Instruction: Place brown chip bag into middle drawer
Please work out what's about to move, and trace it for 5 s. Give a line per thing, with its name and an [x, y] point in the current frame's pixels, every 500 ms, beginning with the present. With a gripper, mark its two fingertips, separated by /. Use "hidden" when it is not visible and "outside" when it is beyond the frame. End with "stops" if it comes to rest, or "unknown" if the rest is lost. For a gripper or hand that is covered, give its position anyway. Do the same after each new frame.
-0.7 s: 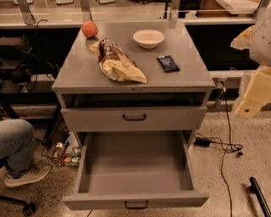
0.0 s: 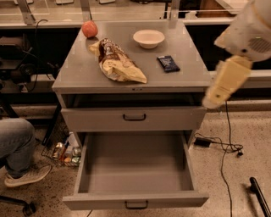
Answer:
brown chip bag: [117, 62] [117, 62] [117, 62] [117, 62] [117, 62] [117, 62] [117, 62] [117, 63] [117, 64] [125, 69] [129, 77]
robot gripper: [207, 105]/[215, 43] [188, 95]/[203, 42] [170, 82]/[194, 37] [149, 64]/[179, 30] [121, 49]/[155, 29] [99, 54]/[140, 38] [91, 59]/[127, 46] [95, 63]/[118, 53] [108, 59]/[117, 56] [123, 63]/[129, 60] [130, 70]/[135, 67]

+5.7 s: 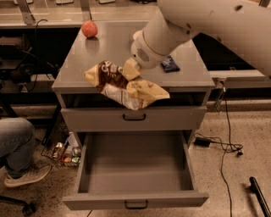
brown chip bag: [125, 86] [134, 116] [135, 128] [120, 149] [108, 164] [108, 165] [112, 166] [119, 166] [124, 167] [123, 168] [122, 168]
robot gripper: [128, 81]/[134, 76] [135, 109]/[141, 105] [136, 120]/[141, 116] [121, 141]/[126, 137] [108, 159]/[113, 155] [107, 160]/[113, 156] [112, 161]/[117, 157] [119, 162]/[124, 159] [123, 164]/[129, 161] [123, 167]/[129, 163] [123, 177]/[133, 162]

